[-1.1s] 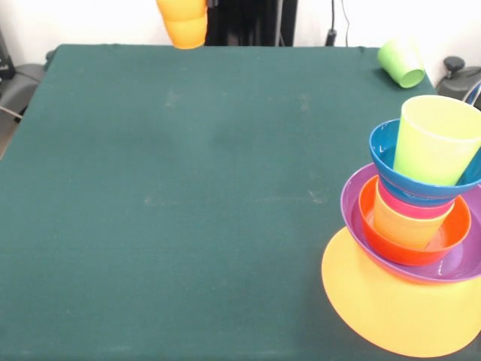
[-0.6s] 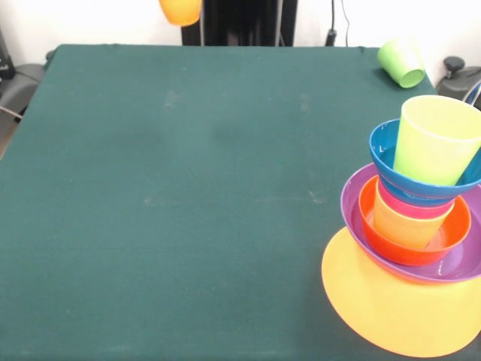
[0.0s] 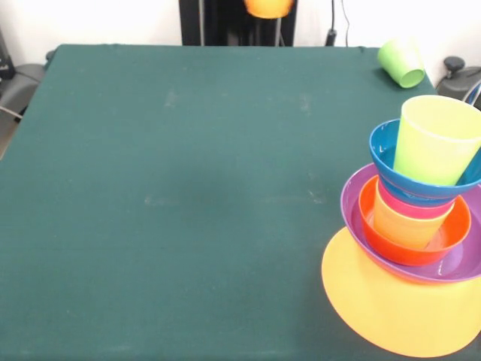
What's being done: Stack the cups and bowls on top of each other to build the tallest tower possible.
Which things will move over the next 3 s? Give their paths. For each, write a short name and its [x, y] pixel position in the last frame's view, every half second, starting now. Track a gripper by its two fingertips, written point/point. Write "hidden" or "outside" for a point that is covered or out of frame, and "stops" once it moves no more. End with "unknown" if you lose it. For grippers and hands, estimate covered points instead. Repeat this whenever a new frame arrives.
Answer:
ridged orange cup: [268, 4] [356, 15] [407, 30] [450, 38] [456, 42] [439, 47] [434, 62]
lime green cup: [437, 141] [437, 141] [437, 141] [437, 141] [437, 141] [434, 140] [423, 136]
black robot gripper: outside outside outside outside outside [465, 32]/[478, 35] [458, 47]/[473, 53]

